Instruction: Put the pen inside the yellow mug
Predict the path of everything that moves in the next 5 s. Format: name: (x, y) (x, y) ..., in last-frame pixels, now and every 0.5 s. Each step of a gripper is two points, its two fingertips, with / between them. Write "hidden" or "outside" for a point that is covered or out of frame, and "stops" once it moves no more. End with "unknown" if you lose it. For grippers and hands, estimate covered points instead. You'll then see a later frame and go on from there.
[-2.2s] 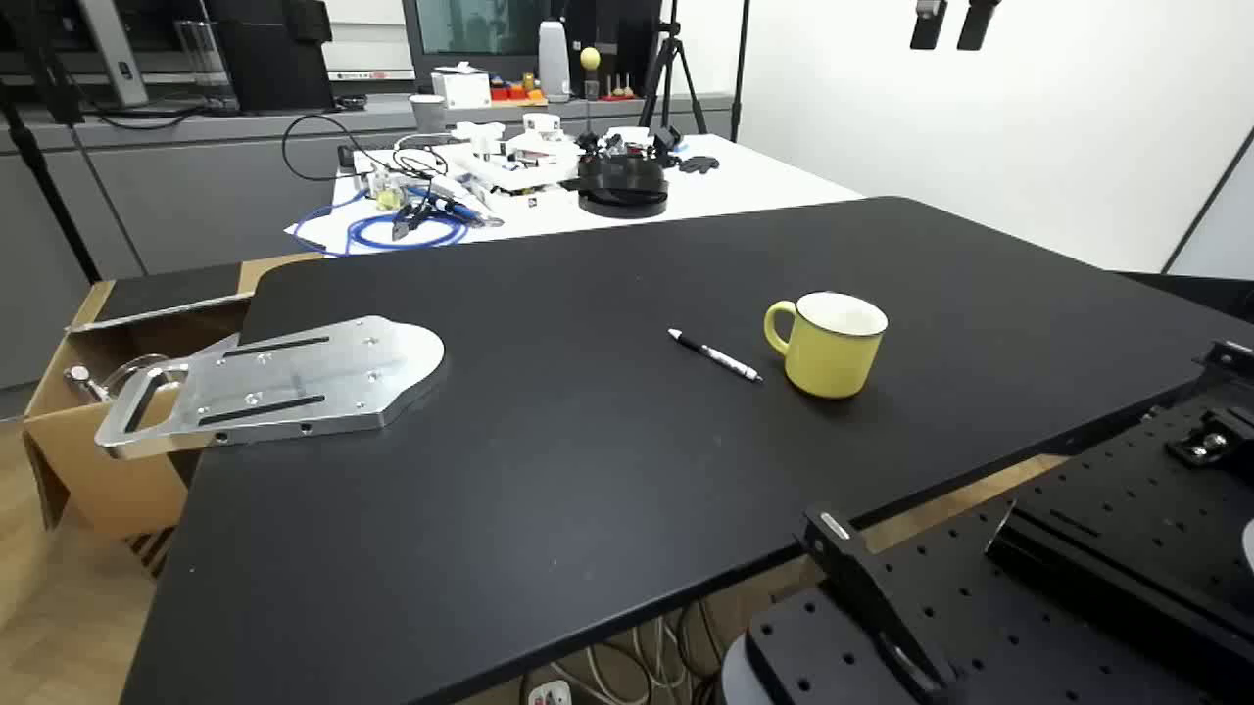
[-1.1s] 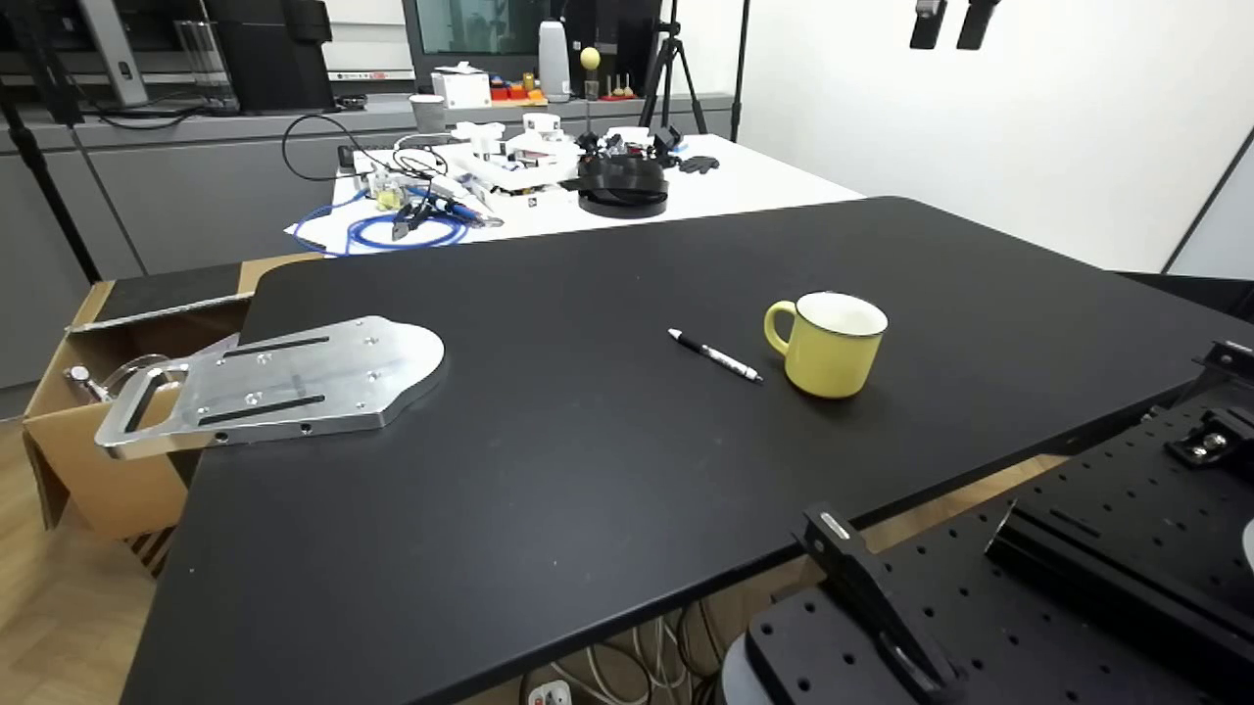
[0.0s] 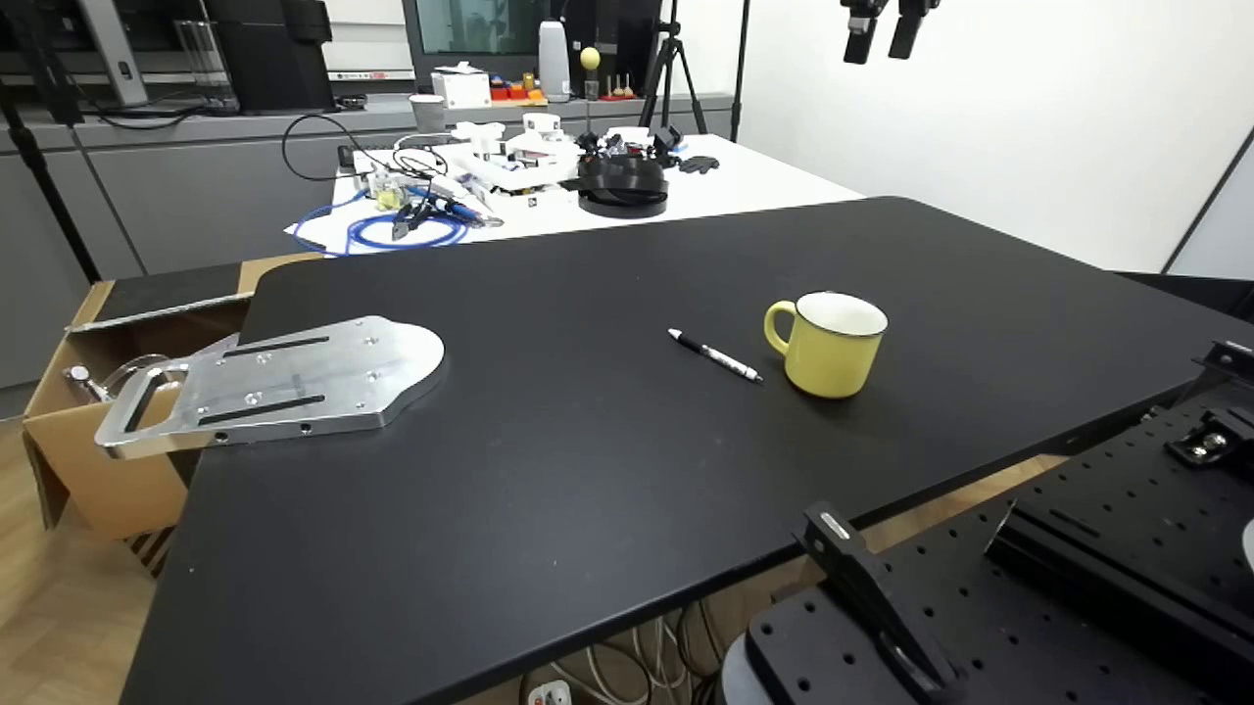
gripper: (893, 57)/(854, 62) (818, 86)/(780, 95) (776, 138)/(730, 148) (737, 192)/(688, 205) (718, 250)/(669, 265) (719, 288)/(671, 305) (723, 299)/(676, 318) (730, 311)/(683, 332) (735, 321)/(696, 343) (720, 334)/(703, 344) (719, 334)/(713, 338)

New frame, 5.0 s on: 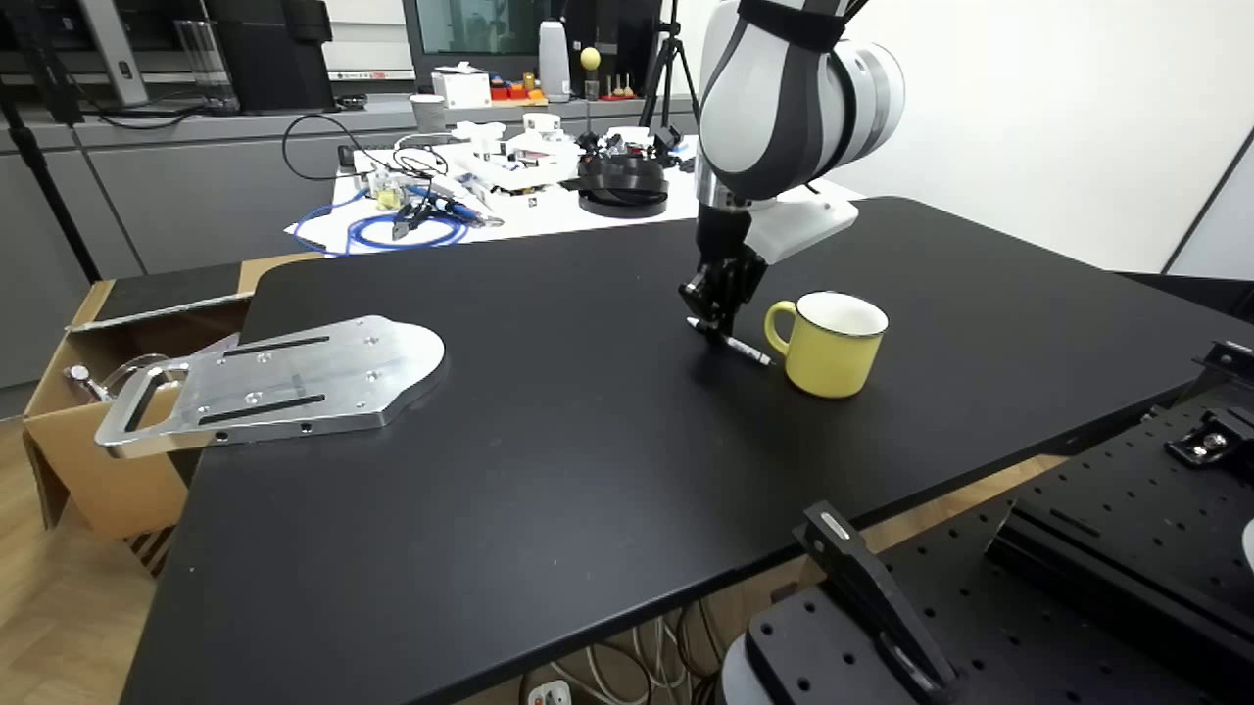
black and white pen: (729, 341) (739, 286) (749, 231) (801, 203) (857, 185) (895, 185) (904, 201) (902, 228) (893, 251) (882, 273) (874, 294)
gripper: (719, 334)/(713, 338) (710, 279)/(704, 282) (733, 224)/(727, 226) (783, 207)/(776, 209) (846, 197)/(840, 200) (883, 206)/(877, 208) (893, 226)/(887, 228) (890, 252)/(884, 254) (886, 276)/(881, 279) (868, 294)/(863, 297) (849, 308)/(844, 310)

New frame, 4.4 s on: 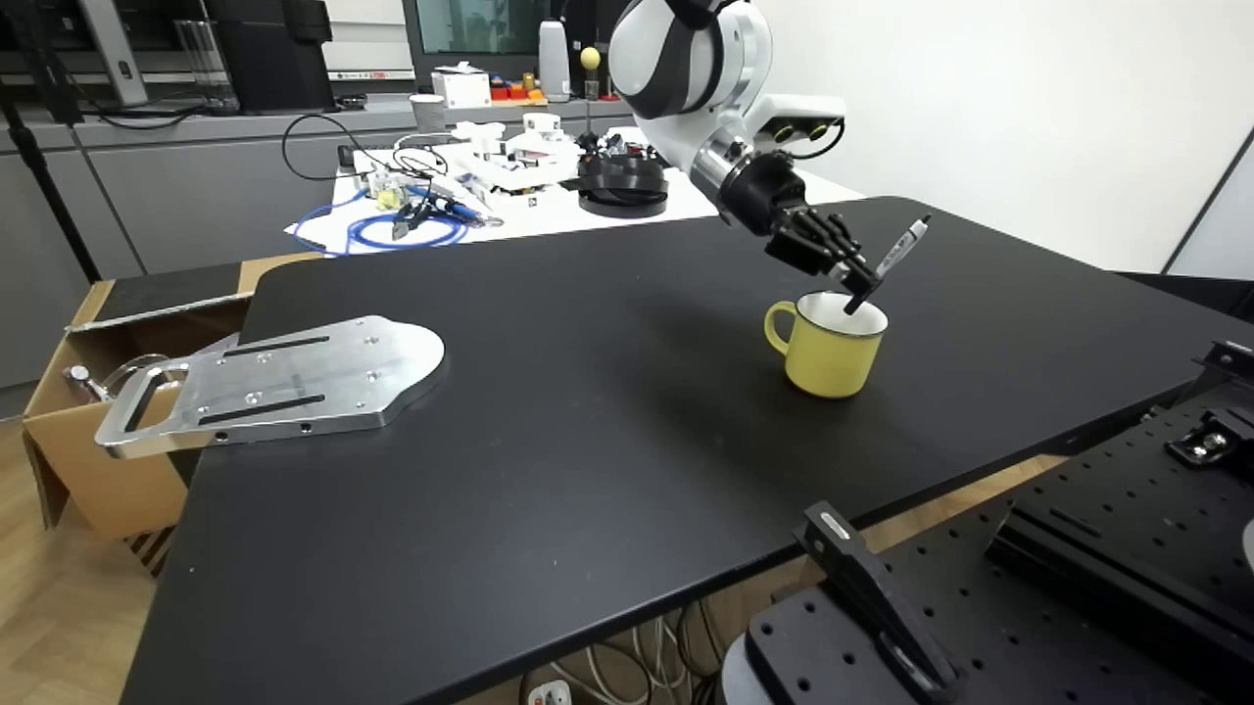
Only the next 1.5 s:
black and white pen: (884, 268) (876, 290) (868, 311) (860, 331)
gripper: (872, 291)/(867, 293) (853, 306)/(848, 308) (846, 306)/(830, 314) (841, 287)/(807, 303)

